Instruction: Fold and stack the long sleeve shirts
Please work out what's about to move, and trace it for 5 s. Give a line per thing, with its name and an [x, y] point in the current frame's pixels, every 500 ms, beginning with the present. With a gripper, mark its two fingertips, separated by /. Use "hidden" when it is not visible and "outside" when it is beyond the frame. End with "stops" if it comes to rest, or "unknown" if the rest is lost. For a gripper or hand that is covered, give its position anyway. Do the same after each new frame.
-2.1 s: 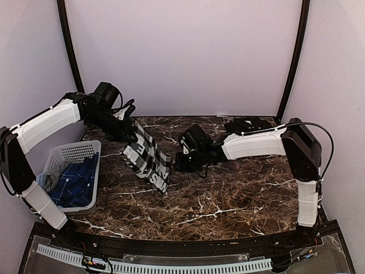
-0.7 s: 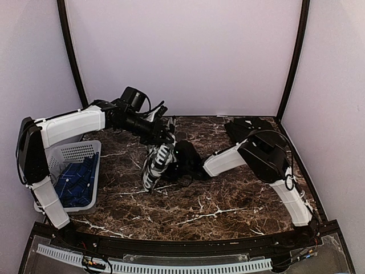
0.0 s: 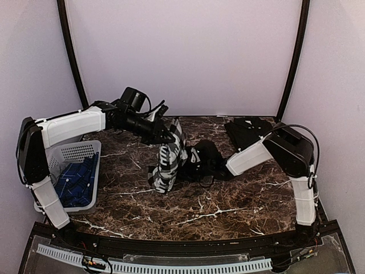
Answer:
black and white plaid shirt: [169, 157] [166, 157] [163, 156] [161, 149] [154, 138] [157, 144] [161, 152] [193, 163] [194, 163] [193, 164] [187, 165]
robot's left gripper: [174, 141]/[174, 141] [177, 144]/[178, 144] [178, 137]/[179, 136] [172, 140]/[173, 139] [152, 124]/[152, 123] [135, 121]/[136, 121] [167, 134]/[170, 132] [185, 145]/[197, 141] [156, 169]/[166, 165] [168, 177]/[172, 175] [160, 195]/[163, 194]
robot's right gripper: [172, 171]/[177, 174] [186, 170]/[193, 173] [152, 167]/[158, 171] [163, 162]/[170, 167] [168, 161]/[177, 164] [181, 149]/[191, 151] [191, 145]/[203, 148] [214, 151]/[227, 154] [216, 166]/[228, 167] [214, 173]/[222, 174] [205, 183]/[215, 182]

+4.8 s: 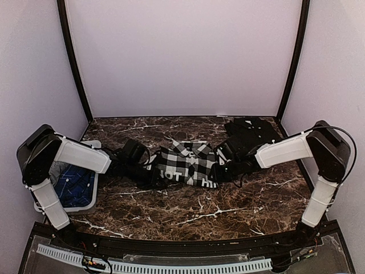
black and white plaid shirt: [188, 164] [187, 165] [187, 165] [184, 173] [182, 179] [182, 179] [182, 179] [183, 179] [184, 177] stops
robot's left gripper: [167, 187]/[167, 187] [151, 174]/[160, 171] [158, 171]/[167, 168] [160, 190]/[164, 188] [143, 179]/[152, 176] [143, 174]/[151, 171] [151, 172]/[156, 170] [158, 167]/[159, 167] [164, 163]/[164, 163] [168, 162]/[168, 162] [160, 167]/[164, 165]
robot's right gripper: [208, 178]/[215, 178] [212, 176]/[224, 175] [213, 163]/[222, 165] [206, 167]/[211, 167] [206, 165]/[217, 165] [202, 162]/[210, 162] [199, 163]/[206, 162] [200, 163]/[202, 163] [203, 152]/[203, 152] [210, 156]/[210, 156] [210, 162]/[213, 162]

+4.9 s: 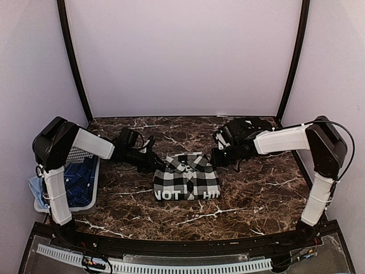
black and white plaid shirt: [186, 178] [186, 178] [186, 178] [186, 177] [186, 177] [186, 178] [186, 178] [186, 178] [186, 178] [185, 178] [173, 181]
robot's left gripper: [163, 168]/[165, 166] [146, 153]/[153, 151] [158, 164]/[160, 164] [159, 169]/[160, 169] [152, 161]/[155, 160] [152, 177]/[156, 175] [155, 182]/[160, 180] [152, 188]/[157, 186] [153, 193]/[158, 191] [158, 190]/[158, 190] [144, 192]/[144, 192]
robot's right gripper: [211, 162]/[212, 162] [211, 155]/[217, 155] [197, 155]/[202, 154] [199, 162]/[205, 162] [190, 160]/[198, 159] [185, 189]/[193, 187] [186, 179]/[196, 177] [209, 196]/[217, 195] [211, 184]/[219, 183] [228, 156]/[236, 157] [236, 149]/[245, 150]

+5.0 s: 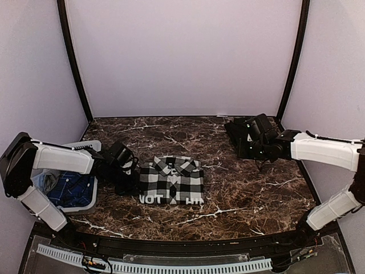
black and white plaid shirt: [172, 181] [158, 183] stops
folded black shirt: [254, 135] [254, 135] [254, 135] [255, 135] [254, 137] [241, 146] [227, 156] stops
robot's left gripper: [142, 193]/[142, 193] [127, 194]/[128, 194] [119, 184]/[132, 181] [124, 169]/[137, 165] [127, 168]/[139, 164] [127, 168]/[140, 164] [127, 169]/[139, 165] [123, 170]/[135, 167] [121, 179]/[133, 176] [123, 187]/[135, 184] [130, 183]/[137, 181]
robot's right gripper: [237, 149]/[246, 150] [241, 150]/[249, 151] [235, 149]/[242, 149] [236, 149]/[243, 149] [238, 153]/[238, 153] [220, 162]/[220, 162] [199, 171]/[199, 171] [189, 169]/[197, 169] [181, 173]/[190, 173] [180, 183]/[189, 183] [177, 183]/[184, 182]

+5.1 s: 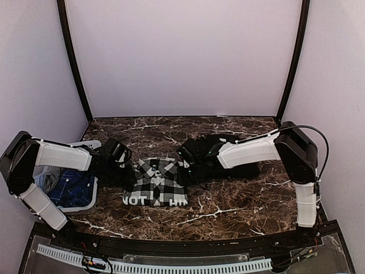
black and white plaid shirt: [156, 183] [155, 181] [154, 173] [166, 156] [192, 149] [212, 150] [230, 151] [229, 152] stops
robot's left gripper: [132, 183]/[137, 182] [133, 180]/[134, 179] [133, 166]/[134, 166] [143, 150]/[145, 149] [185, 140]/[186, 140] [204, 143]/[205, 143] [209, 147]/[210, 146] [204, 151]/[207, 149] [195, 149]/[203, 145] [195, 149]/[202, 146] [188, 142]/[198, 138]
robot's right gripper: [177, 182]/[184, 182] [177, 179]/[177, 179] [174, 171]/[174, 171] [184, 149]/[184, 149] [227, 139]/[227, 139] [247, 141]/[247, 141] [252, 146]/[252, 146] [251, 148]/[258, 149] [250, 141]/[254, 142] [249, 169]/[253, 170] [247, 159]/[255, 161]

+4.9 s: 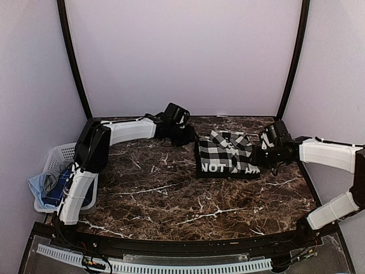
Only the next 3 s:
black and white plaid shirt: [228, 154] [228, 154] [228, 154] [228, 154] [231, 153] [242, 152] [258, 151]
folded black shirt: [227, 158] [227, 158] [227, 158] [227, 158] [230, 157] [241, 157] [256, 156]
robot's left gripper: [189, 143]/[198, 139] [172, 133]/[187, 128] [153, 133]/[170, 128] [143, 136]/[161, 131] [143, 138]/[160, 133] stops
robot's right gripper: [248, 160]/[255, 162] [221, 147]/[237, 149] [183, 152]/[201, 153] [168, 151]/[185, 152] [175, 153]/[191, 155] [191, 150]/[207, 153] [211, 150]/[226, 154]

